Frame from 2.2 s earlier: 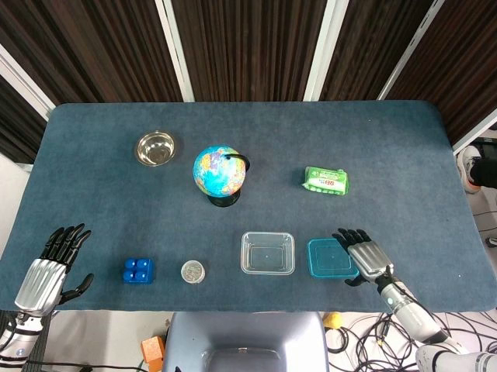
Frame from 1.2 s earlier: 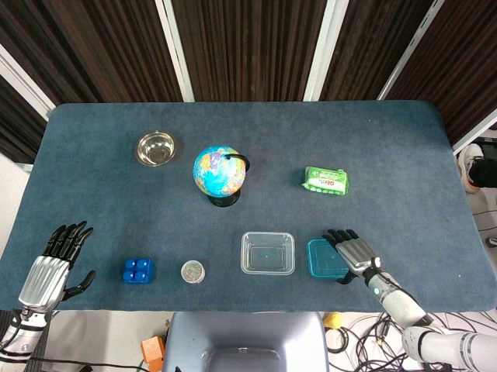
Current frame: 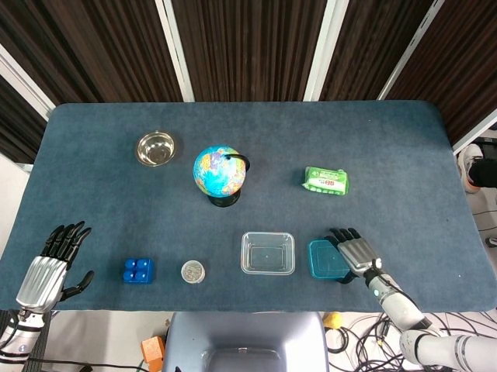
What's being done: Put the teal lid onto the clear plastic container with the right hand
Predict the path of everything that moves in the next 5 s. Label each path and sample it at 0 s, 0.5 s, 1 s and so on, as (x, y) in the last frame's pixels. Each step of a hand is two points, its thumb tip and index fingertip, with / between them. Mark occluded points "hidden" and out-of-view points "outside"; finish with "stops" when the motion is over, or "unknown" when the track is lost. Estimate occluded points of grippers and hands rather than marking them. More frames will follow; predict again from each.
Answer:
teal plastic lid: (334, 259) (334, 254) (332, 249) (311, 247) (287, 244) (273, 248) (271, 250) (267, 251) stops
right robot hand: (338, 281)/(325, 237) (337, 276)/(325, 232) (335, 270)/(323, 226) (314, 271)/(304, 222) (288, 270)/(283, 221) (275, 273)/(268, 225) (272, 273)/(265, 226) (269, 274)/(262, 228) stops

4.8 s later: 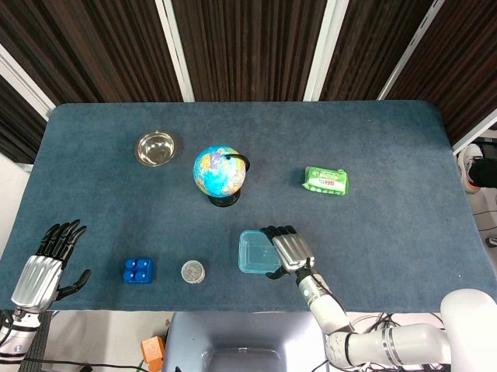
right robot hand: (266, 274)/(259, 229) (272, 276)/(261, 229) (277, 276)/(264, 228) (289, 278)/(270, 231) (274, 274)/(257, 237) (262, 266)/(251, 236) (260, 265)/(248, 235) (258, 263)/(247, 234) (260, 261)/(250, 233) (261, 260)/(250, 233) (262, 265)/(250, 237)

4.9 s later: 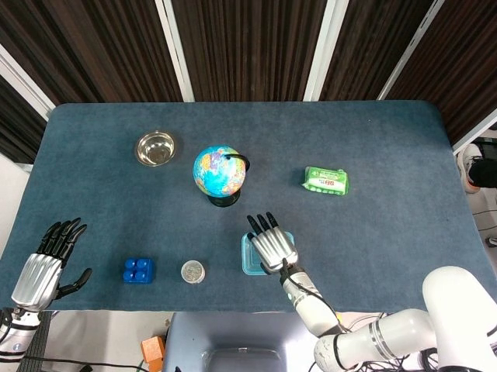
right robot hand: (261, 263)/(248, 234) (266, 272)/(254, 250) (268, 277)/(255, 256) (267, 279)/(254, 258) (266, 278)/(254, 258) (267, 278)/(254, 258) (271, 275)/(258, 254) (277, 268)/(265, 247) (273, 270)/(260, 252) (268, 273)/(255, 258) (264, 276)/(251, 262)

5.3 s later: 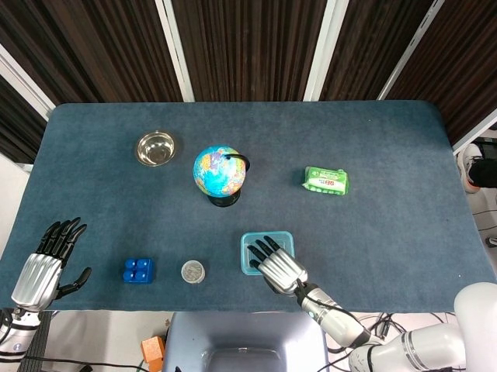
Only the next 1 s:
right robot hand: (263, 276)/(250, 262) (262, 276)/(251, 261) (289, 268)/(270, 236)

